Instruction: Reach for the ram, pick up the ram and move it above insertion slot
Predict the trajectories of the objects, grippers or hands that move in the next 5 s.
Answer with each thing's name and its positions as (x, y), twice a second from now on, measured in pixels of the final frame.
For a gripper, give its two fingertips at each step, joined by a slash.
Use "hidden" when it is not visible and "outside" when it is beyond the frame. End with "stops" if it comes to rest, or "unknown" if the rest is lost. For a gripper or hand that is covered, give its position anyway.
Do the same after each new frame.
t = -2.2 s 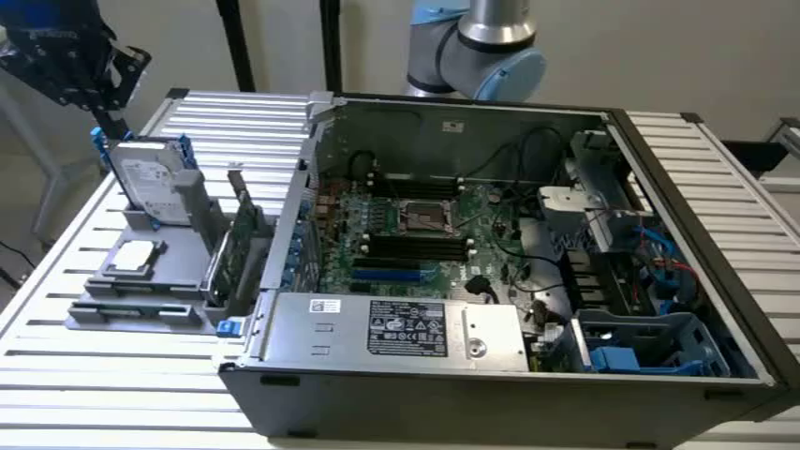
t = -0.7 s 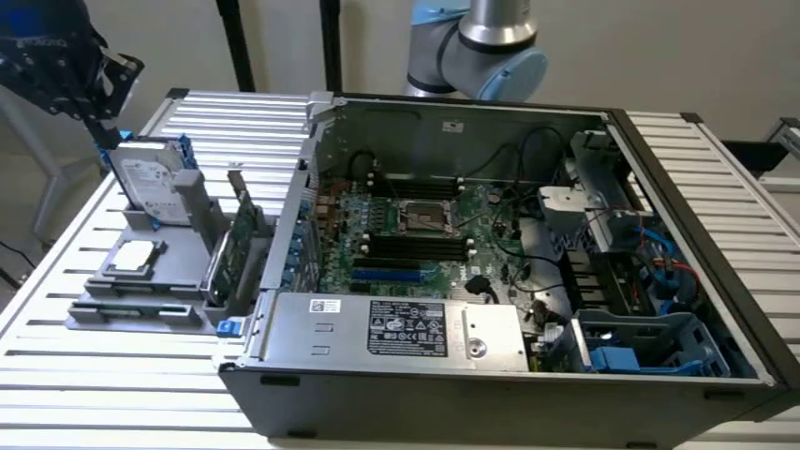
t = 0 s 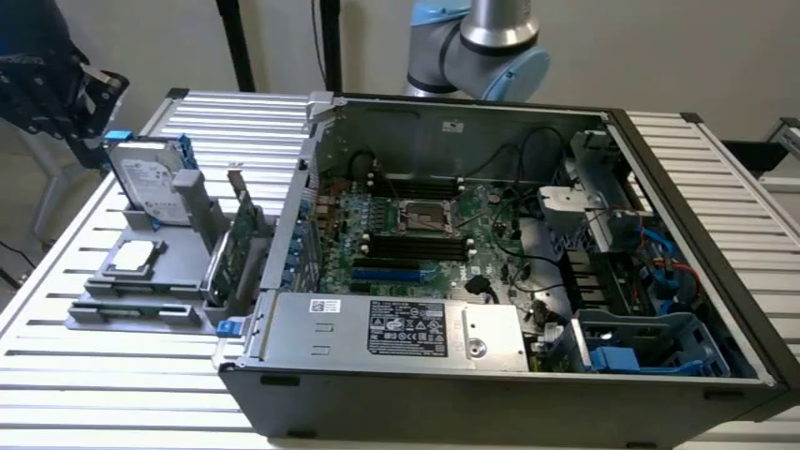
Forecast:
gripper: (105, 161)/(104, 161) (96, 174)/(95, 174) (90, 182)/(90, 182) stops

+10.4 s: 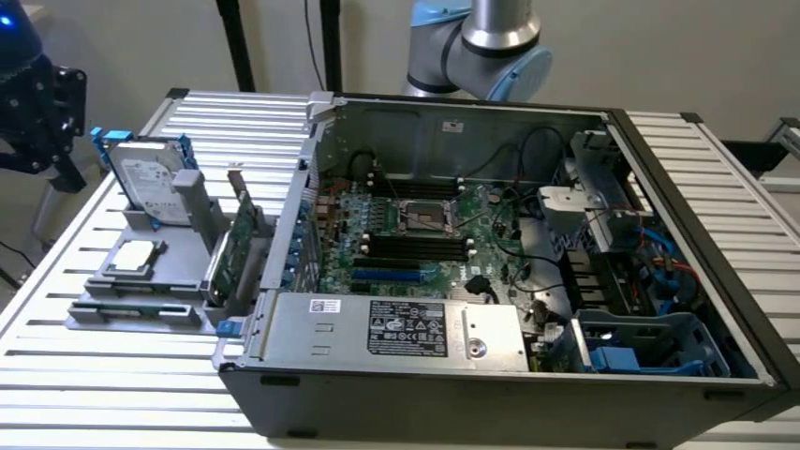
gripper: (81, 187)/(80, 188) (81, 188)/(81, 188) (81, 188)/(81, 189) (84, 186)/(80, 192) (94, 180)/(79, 205) (96, 187)/(79, 216) (97, 198)/(80, 228) (98, 208)/(82, 238) (102, 216)/(86, 246) (105, 223)/(89, 253) (108, 229)/(93, 260)

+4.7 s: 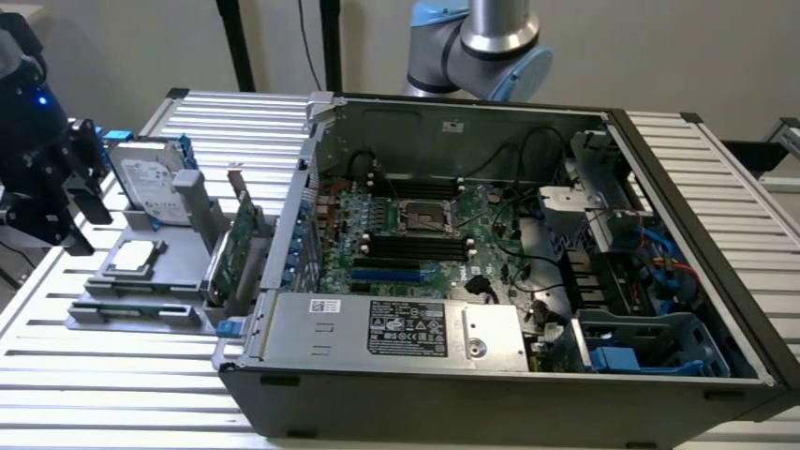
gripper: (106, 225)/(91, 256) (110, 232)/(95, 262) (113, 238)/(99, 268) (116, 244)/(102, 274) (119, 249)/(105, 279) (122, 255)/(109, 285) (124, 260)/(111, 290) (127, 265)/(114, 295) (129, 270)/(117, 300) (131, 275)/(120, 305) (134, 280)/(123, 310)

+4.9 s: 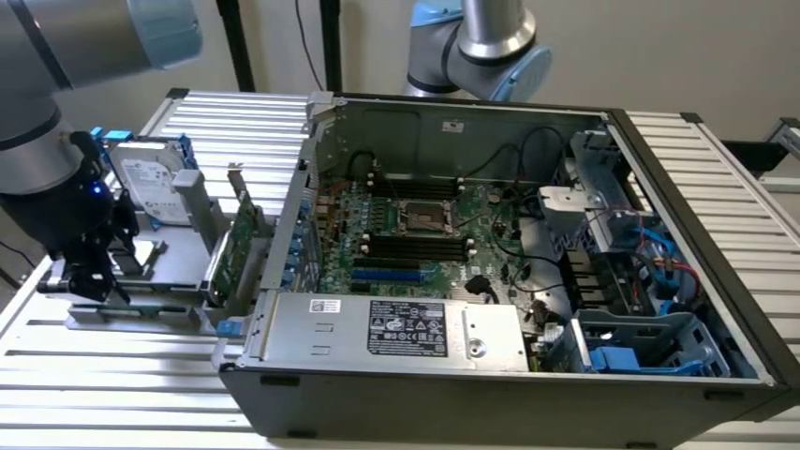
gripper: (134, 279)/(122, 309) (135, 285)/(124, 315) (137, 290)/(126, 319) (138, 292)/(127, 322) (139, 295)/(128, 324) (140, 297)/(130, 327) (141, 299)/(131, 329) (140, 307)/(134, 323) (138, 313)/(136, 317) stops

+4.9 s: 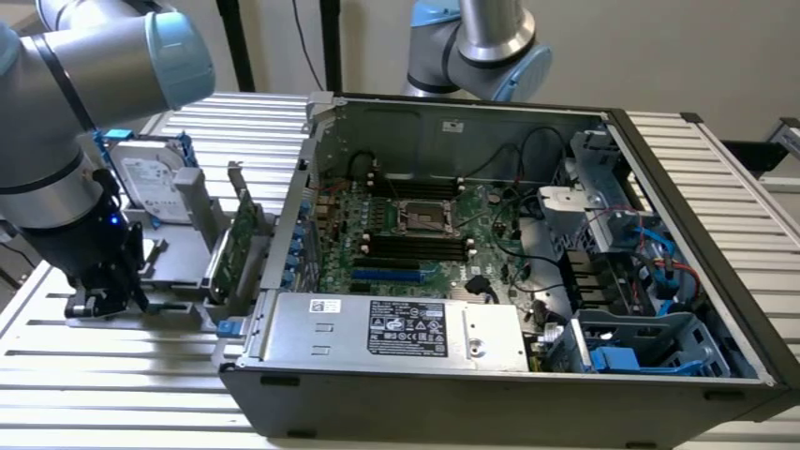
green RAM stick: (132, 309) (130, 305) (127, 301) (124, 297) (121, 293) (113, 284) (105, 274) (97, 262) (91, 250) (92, 240) (95, 231)
gripper: (137, 314)/(136, 316) (137, 313)/(136, 315) (135, 310)/(134, 313) (132, 305)/(131, 307) (128, 298)/(127, 300) (123, 289)/(122, 291) (116, 277)/(115, 279) (110, 263)/(109, 266) (106, 250)/(104, 253) (107, 240)/(106, 243) (117, 227)/(116, 229)

